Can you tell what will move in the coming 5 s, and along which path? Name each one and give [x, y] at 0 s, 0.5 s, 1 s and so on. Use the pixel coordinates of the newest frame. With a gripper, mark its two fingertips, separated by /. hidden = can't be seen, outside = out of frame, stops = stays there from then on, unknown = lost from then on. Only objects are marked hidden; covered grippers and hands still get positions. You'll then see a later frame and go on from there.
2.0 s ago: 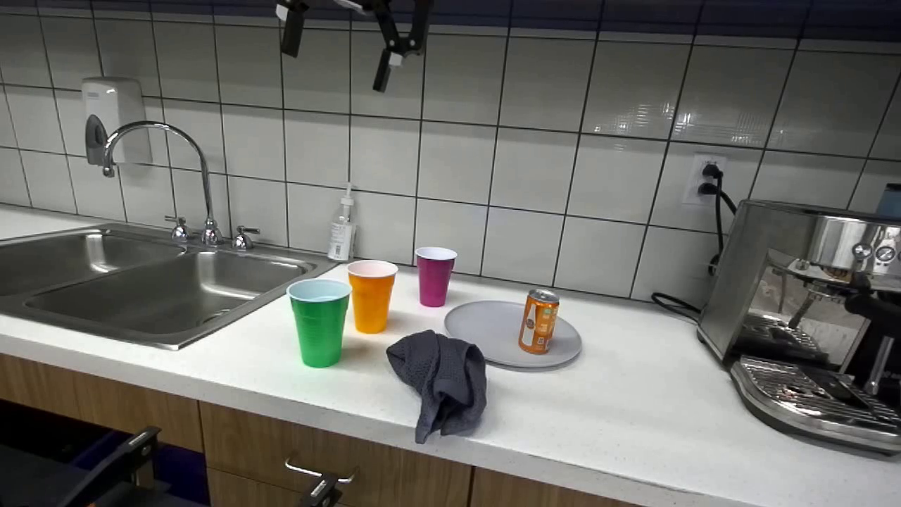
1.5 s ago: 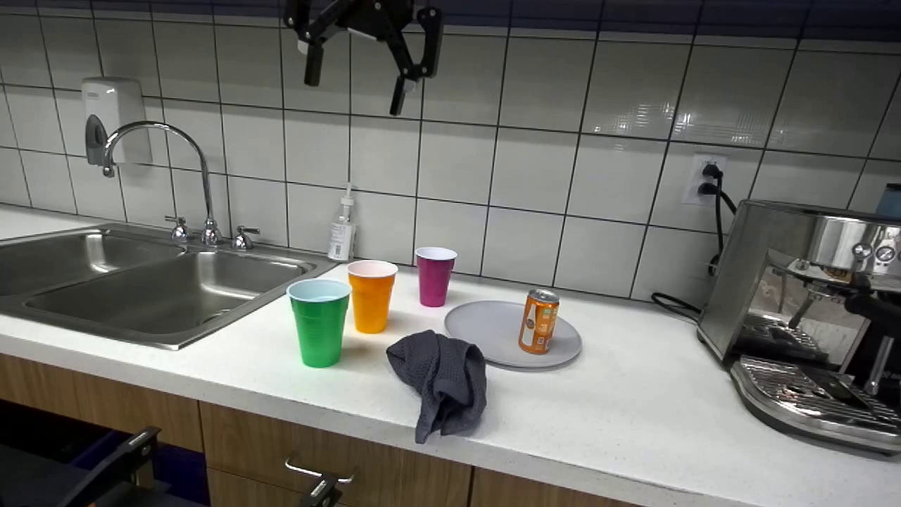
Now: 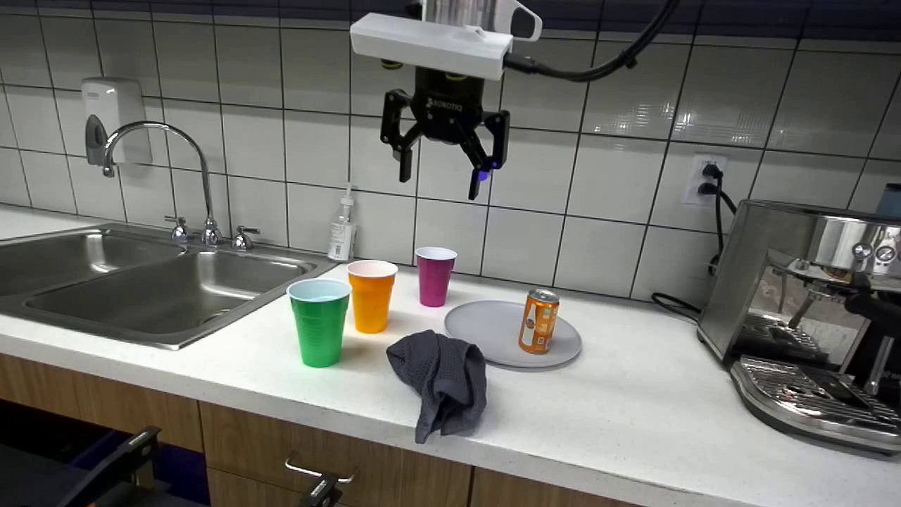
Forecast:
gripper: [472, 197]/[408, 183] [499, 214]/[437, 202] [524, 231]/[465, 220] [540, 245]/[483, 237] [551, 260]/[495, 252] [562, 268]/[508, 260] [563, 276]/[510, 267] [571, 280]/[519, 271] [578, 285]/[527, 277] stops

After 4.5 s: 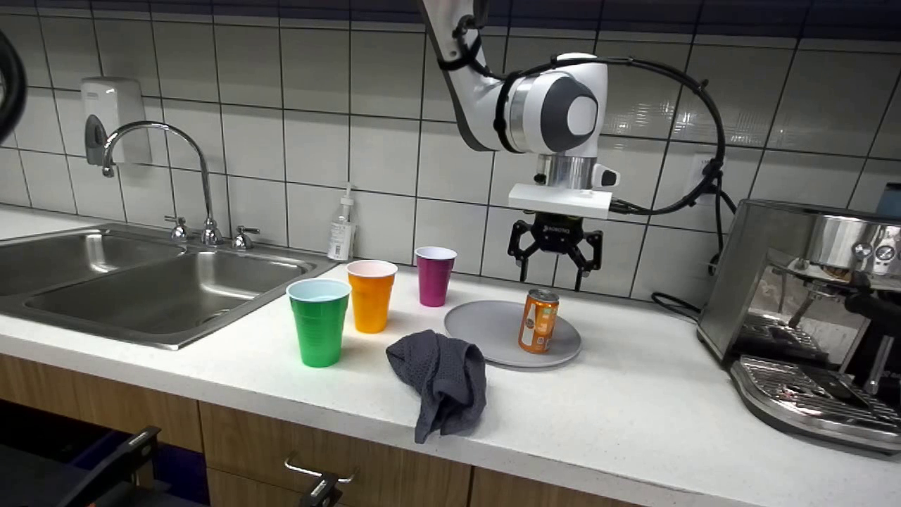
orange soda can: [539, 321] [539, 321] [539, 321] [539, 321] [539, 321] [539, 321] [539, 321] [540, 320] [540, 319] [546, 314] [566, 308]
gripper: [576, 291]/[526, 283] [576, 291]/[526, 283] [576, 291]/[526, 283] [572, 295]/[522, 287] [570, 303]/[520, 295] [568, 311]/[518, 302] [565, 314]/[515, 305] [559, 318]/[522, 312] [557, 318]/[525, 312] [563, 311]/[531, 305] [583, 306]/[550, 300]

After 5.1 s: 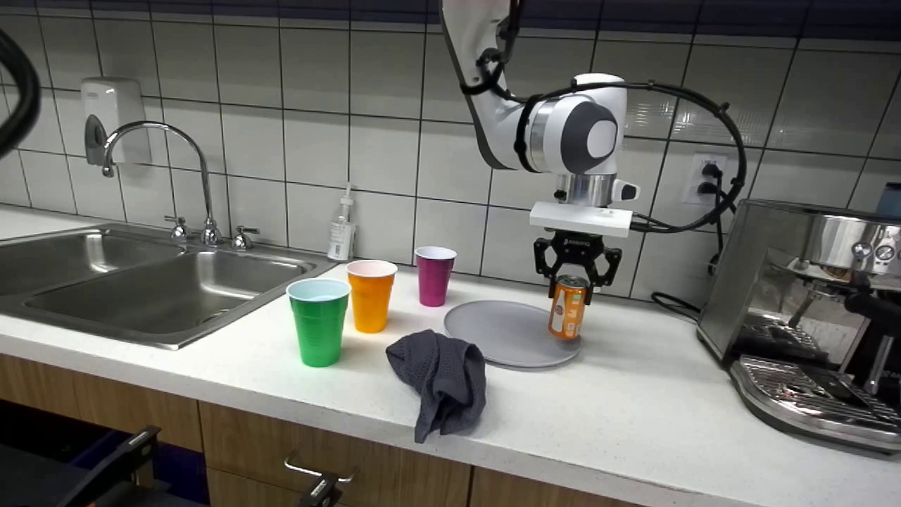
orange soda can: [569, 307] [593, 306] [616, 318] [632, 334] [635, 341] stops
gripper: [587, 305]/[553, 299] [612, 303]/[577, 297] [637, 316]/[600, 308] [655, 334]/[617, 325] [656, 341]/[617, 331] [671, 329]/[614, 315] [660, 312]/[606, 301] [624, 297]/[574, 288] [581, 293]/[534, 284] [552, 287]/[507, 279] [525, 281]/[482, 273]

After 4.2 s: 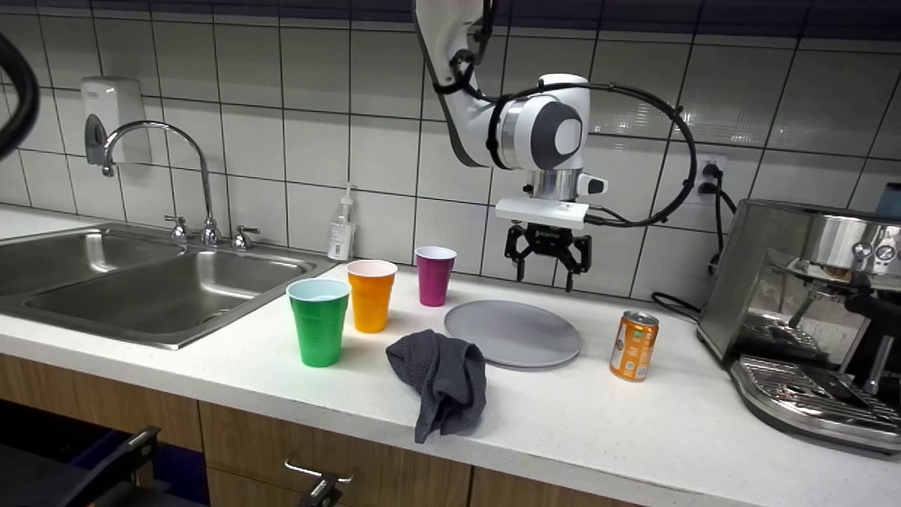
gripper: [568, 291]/[522, 283] [541, 285]/[497, 277] [517, 278]/[474, 270] [499, 269]/[458, 261] [489, 265]/[448, 257] [478, 260]/[437, 252] [476, 261]/[436, 253] [477, 264]/[439, 257] [478, 266]/[440, 259] [468, 270]/[449, 266] [460, 267]/[458, 267]

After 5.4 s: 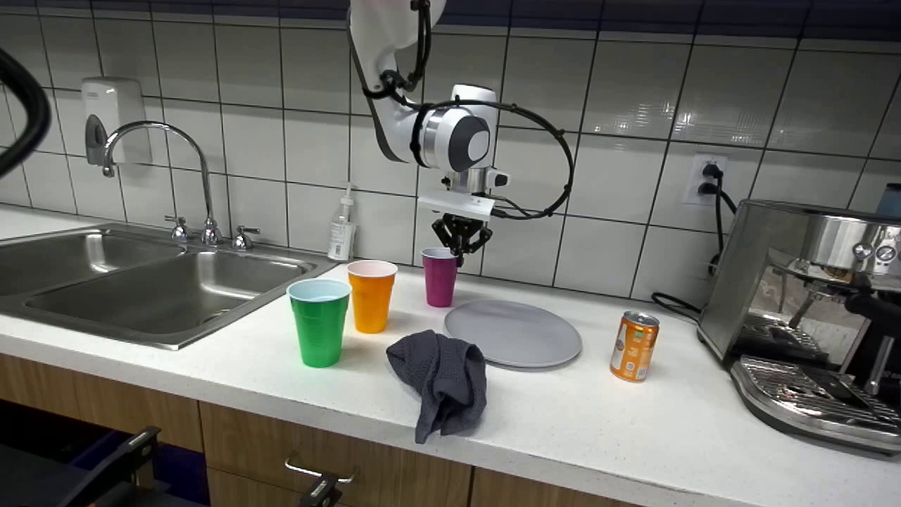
purple plastic cup: [441, 276] [445, 268] [450, 260] [455, 252] [470, 256] [488, 260] [503, 264] [515, 271] [524, 278] [527, 284] [529, 288]
gripper: [460, 266]/[458, 266] [463, 265]/[461, 265] [469, 255]/[467, 254] [475, 244]/[473, 243] [490, 247]/[488, 246] [510, 251]/[508, 251] [526, 256]/[524, 255] [538, 263]/[536, 263] [547, 270]/[545, 269] [549, 276]/[547, 275] [551, 281]/[549, 281]

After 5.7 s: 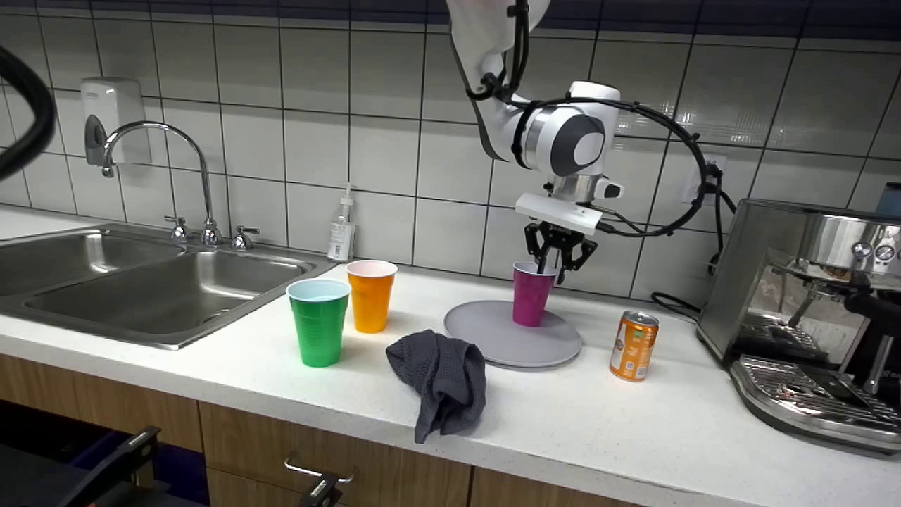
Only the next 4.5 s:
gripper: [560, 284]/[541, 278] [574, 279]/[534, 266] [573, 271]/[532, 259] [560, 266]/[519, 254] [539, 262]/[497, 251] [518, 261]/[474, 250] [498, 262]/[452, 251] [475, 263]/[428, 253] [451, 265]/[403, 256] [435, 266]/[387, 259]

